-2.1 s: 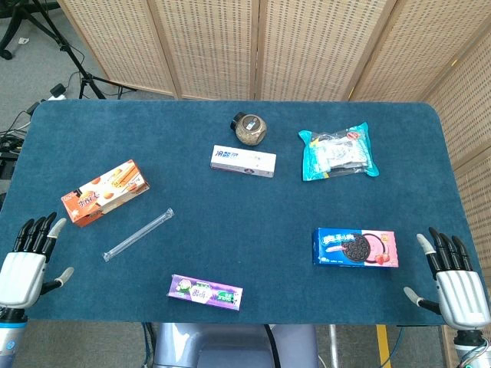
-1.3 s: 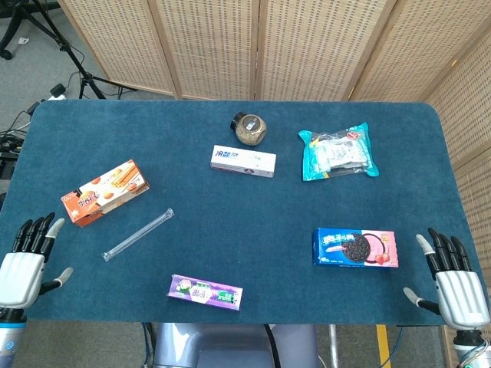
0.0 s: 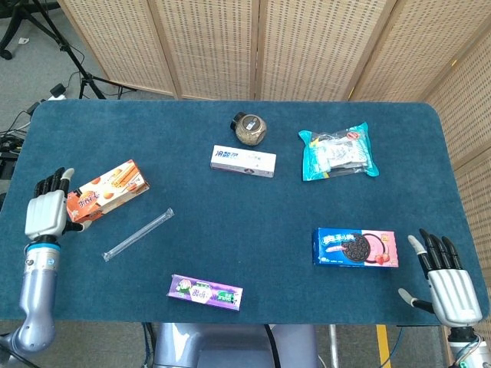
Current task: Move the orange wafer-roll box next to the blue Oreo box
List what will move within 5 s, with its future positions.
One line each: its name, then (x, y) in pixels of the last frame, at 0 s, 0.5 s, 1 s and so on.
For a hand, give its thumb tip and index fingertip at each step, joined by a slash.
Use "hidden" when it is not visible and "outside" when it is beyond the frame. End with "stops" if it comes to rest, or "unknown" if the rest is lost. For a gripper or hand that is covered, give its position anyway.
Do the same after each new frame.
orange wafer-roll box: (105, 193) (105, 193) (105, 193) (105, 193) (104, 190) (103, 188) (106, 185) (127, 179) (171, 191) (205, 203) (216, 210)
left robot hand: (90, 222)/(72, 169) (97, 207)/(77, 158) (101, 209)/(86, 163) (110, 212)/(95, 169) (109, 207)/(95, 169) (108, 204)/(97, 169) (110, 201)/(99, 167) (128, 198)/(120, 162) (168, 208)/(168, 170) (200, 219)/(206, 182) (211, 225)/(219, 189)

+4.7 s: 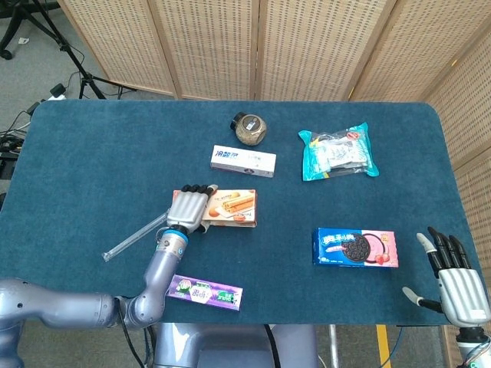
left robot hand: (209, 223)/(216, 186) (212, 227)/(221, 191) (210, 233)/(220, 190) (210, 230)/(221, 183) (189, 217)/(202, 165) (137, 221)/(142, 163) (96, 254)/(96, 196) (80, 282)/(75, 227) (75, 287)/(67, 232) (75, 286)/(67, 232) (77, 288)/(71, 234)
right robot hand: (404, 288)/(417, 235) (403, 288)/(418, 233) (402, 287)/(416, 234) (401, 287)/(416, 234) (400, 288)/(414, 234) (397, 289)/(409, 235) (398, 288)/(410, 235) (384, 289)/(390, 235) (341, 278)/(335, 222) (307, 258)/(294, 205) (278, 245)/(269, 193)

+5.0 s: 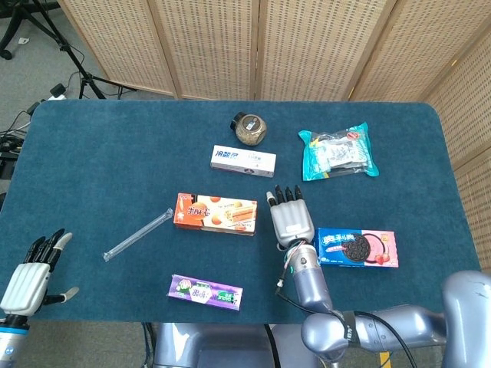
left robot hand: (77, 288)/(71, 234) (80, 290)/(74, 235) (84, 293)/(79, 239) (87, 297)/(84, 242) (89, 300)/(89, 245) (91, 301)/(91, 247) (93, 301)/(92, 248) (93, 301)/(93, 248) (94, 303)/(95, 249) stops
right robot hand: (278, 245)/(269, 193) (272, 239)/(269, 195) (249, 237)/(248, 196) (230, 235)/(229, 196) (220, 231)/(220, 197) (210, 228)/(210, 194) (202, 233)/(199, 194) (199, 235)/(193, 193) (204, 232)/(200, 192) (211, 231)/(209, 194) (219, 231)/(215, 194)

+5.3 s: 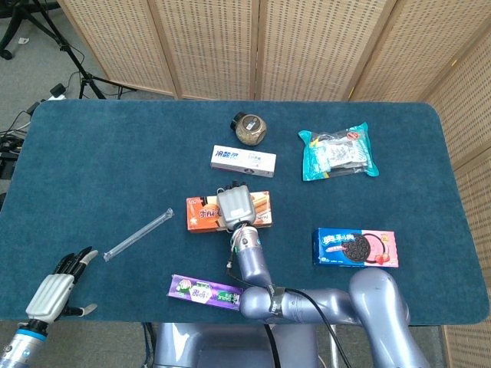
orange wafer-roll box: (229, 212) (254, 205) (287, 195) (321, 191) (342, 198) (354, 206) (361, 212) stops
left robot hand: (97, 305)/(97, 251) (99, 308)/(101, 255) (101, 313)/(106, 259) (103, 316)/(109, 262) (104, 318)/(111, 264) (106, 319)/(113, 267) (107, 319)/(115, 268) (107, 318)/(114, 267) (106, 317)/(113, 265) (105, 312)/(109, 260) (102, 302)/(102, 251)
right robot hand: (225, 228)/(219, 189) (252, 222)/(245, 182) (285, 213)/(278, 172) (318, 209)/(313, 169) (339, 214)/(336, 175) (353, 220)/(348, 182) (363, 225)/(355, 188) (360, 219)/(350, 179) (356, 209)/(348, 164) (352, 222)/(342, 173) (383, 259)/(386, 211)

